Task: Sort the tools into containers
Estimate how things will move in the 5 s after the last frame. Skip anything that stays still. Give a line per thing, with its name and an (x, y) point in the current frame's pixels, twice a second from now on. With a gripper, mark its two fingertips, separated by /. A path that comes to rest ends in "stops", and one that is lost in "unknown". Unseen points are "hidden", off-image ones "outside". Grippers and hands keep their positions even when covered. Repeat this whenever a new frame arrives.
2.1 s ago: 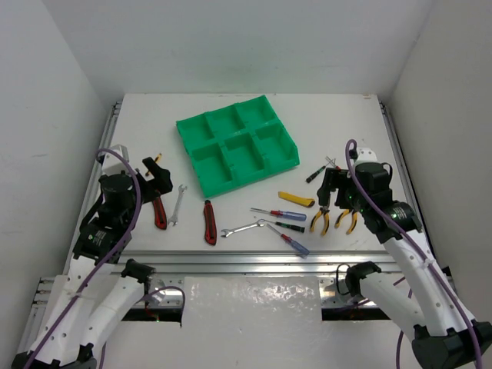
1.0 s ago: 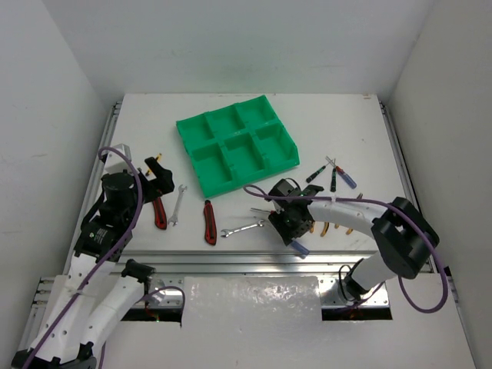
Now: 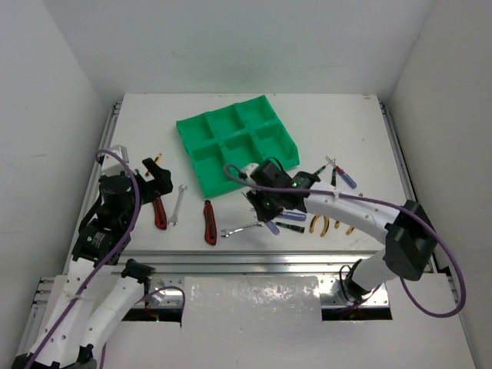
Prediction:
blue and red screwdriver: (263, 215) (219, 177) (218, 170) (212, 175) stops
blue and red screwdriver: (281, 214) (281, 214) (281, 214) (281, 214) (281, 214) (283, 212) (270, 195) (239, 166) (214, 163) (212, 167) (212, 167)
robot's right gripper: (260, 218)/(262, 217) (208, 168)/(210, 166) (212, 161)/(227, 148) (269, 208)/(281, 196) (276, 215)/(283, 206) (280, 215)/(283, 212) (280, 204)/(282, 201) (222, 153)/(225, 150) (205, 158)/(218, 148) (285, 129)/(304, 125) (336, 158)/(347, 158)

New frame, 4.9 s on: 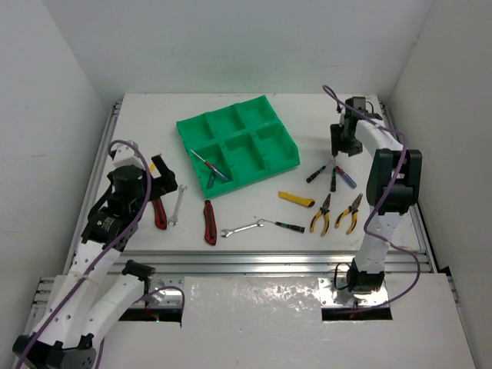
blue and red screwdriver: (343, 175) (343, 175) (344, 175) (345, 173) (322, 160) (233, 161) (223, 164) stops
large yellow utility knife: (297, 199) (297, 199) (297, 199) (297, 199) (297, 199) (297, 199) (297, 199) (297, 199) (297, 199) (294, 197) (262, 183)
robot's left gripper: (145, 183)/(172, 174) (148, 183)/(175, 175) (149, 183)/(176, 175) (150, 183)/(176, 175) (151, 183)/(178, 175) (152, 182)/(178, 175) (151, 182)/(178, 175) (152, 182)/(178, 175) (152, 182)/(178, 175) (153, 182)/(179, 175) (217, 181)/(229, 177)
robot's right gripper: (334, 155)/(347, 155) (338, 172)/(347, 172) (342, 175)/(347, 175) (344, 175)/(347, 175) (317, 149)/(319, 149) (211, 163)/(212, 161) (213, 164)/(229, 149) (284, 178)/(303, 166) (288, 199)/(300, 190) (292, 195)/(294, 193) (257, 181)/(259, 178)

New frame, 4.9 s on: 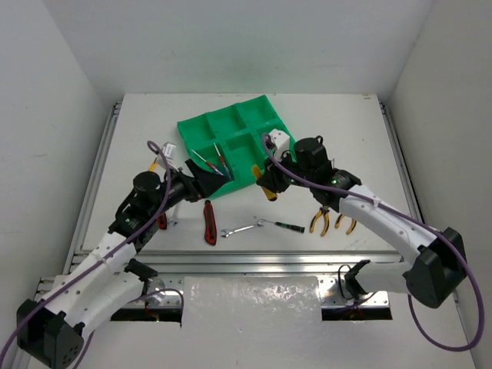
large yellow utility knife: (264, 182) (251, 190) (246, 191) (203, 126) (194, 118) (196, 135) stops
slim yellow utility knife: (154, 165) (154, 165) (154, 165) (154, 165) (154, 165) (154, 165) (154, 165) (154, 164) (155, 159) (181, 99) (202, 116)
robot's left gripper: (214, 181)/(226, 177) (236, 174)/(243, 171) (245, 172)/(245, 172) (192, 111)/(193, 110) (183, 103)/(185, 102) (168, 111)/(187, 99) (144, 160)/(163, 151) (149, 167)/(158, 164) (155, 164)/(156, 164) (181, 99)/(182, 98) (205, 118)/(206, 117)
robot's right gripper: (258, 181)/(260, 178) (242, 186)/(244, 184) (240, 187)/(243, 184) (265, 182)/(290, 171) (271, 199)/(295, 187) (270, 202)/(293, 189) (264, 214)/(284, 198) (262, 220)/(280, 203) (262, 221)/(280, 203) (263, 219)/(282, 202) (265, 216)/(285, 200)

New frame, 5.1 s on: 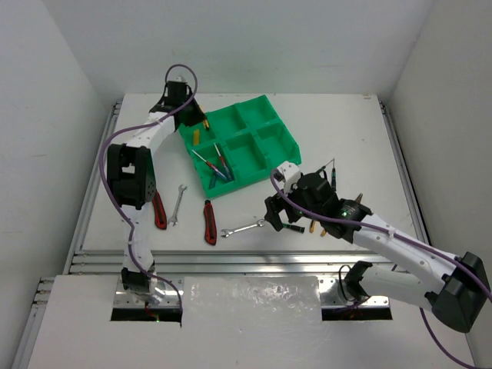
slim yellow utility knife: (204, 118) (208, 132) stops
red and black utility knife: (210, 223) (210, 223) (210, 223) (211, 222) (214, 212) (219, 204) (218, 193) (218, 149) (221, 112) (225, 122) (227, 127)
robot's left gripper: (204, 118)/(206, 117) (188, 118)/(207, 106) (125, 144)/(149, 129) (120, 178)/(146, 164) (126, 177)/(152, 164) (193, 179)/(203, 177) (223, 191)/(225, 191) (219, 146)/(221, 145) (215, 88)/(217, 87) (220, 106)/(231, 99) (161, 88)/(183, 70)
robot's right gripper: (265, 217)/(285, 200) (265, 215)/(286, 200) (220, 222)/(242, 208) (204, 228)/(215, 221) (210, 232)/(216, 228) (218, 210)/(224, 205) (218, 207)/(223, 201) (231, 200)/(256, 184) (268, 206)/(294, 192) (272, 208)/(298, 194) (269, 211)/(294, 196)

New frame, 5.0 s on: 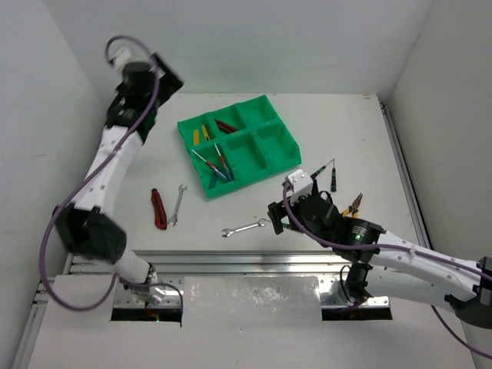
red and black utility knife: (158, 209) (158, 209) (158, 209) (157, 206) (188, 139) (217, 103) (233, 114) (229, 121) stops
silver wrench: (178, 205) (178, 205) (178, 205) (189, 201) stops
black and green precision screwdriver: (285, 225) (285, 225) (285, 225) (285, 225) (285, 225) (285, 225) (285, 225) (285, 225) (285, 226) (287, 228) (280, 213)
robot's left gripper: (152, 97)/(173, 78) (142, 213)/(161, 196) (147, 215)/(162, 201) (152, 206)/(157, 202) (178, 124)/(183, 119) (211, 91)/(216, 87) (228, 101)/(232, 98) (221, 108)/(235, 94) (182, 111)/(204, 97) (160, 172)/(186, 164) (156, 181)/(184, 175)
robot's right gripper: (268, 212)/(293, 197) (262, 221)/(285, 204) (262, 223)/(284, 205) (255, 228)/(275, 209) (260, 219)/(282, 202) (265, 218)/(287, 202) (266, 219)/(288, 202) (267, 217)/(290, 202) (274, 223)/(293, 209) (288, 233)/(291, 230) (285, 223)/(287, 222)

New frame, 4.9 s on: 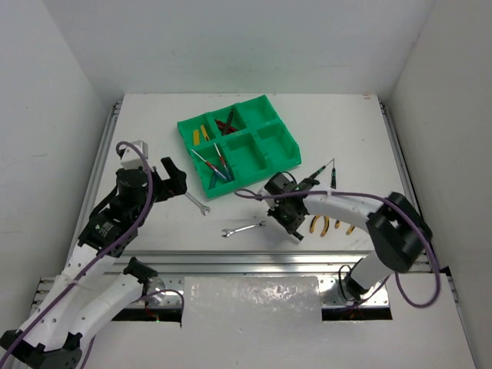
black and green precision screwdriver: (288, 227) (255, 166) (245, 156) (247, 162) stops
black and green precision screwdriver: (317, 173) hidden (317, 173) (317, 173) (317, 172) (317, 169) (276, 157) (260, 158) (258, 162) stops
black and green precision screwdriver: (334, 178) hidden hidden (334, 178) (334, 178) (334, 178) (334, 178) (334, 178) (334, 178) (334, 178) (319, 175)
robot's right gripper: (290, 231)/(291, 230) (256, 168)/(257, 167) (249, 151)/(267, 136) (308, 145)/(331, 150) (308, 168)/(323, 172) (316, 175)/(316, 176) (275, 154)/(276, 154) (251, 166)/(267, 150) (307, 151)/(332, 149) (329, 173)/(336, 174) (316, 170)/(316, 170)

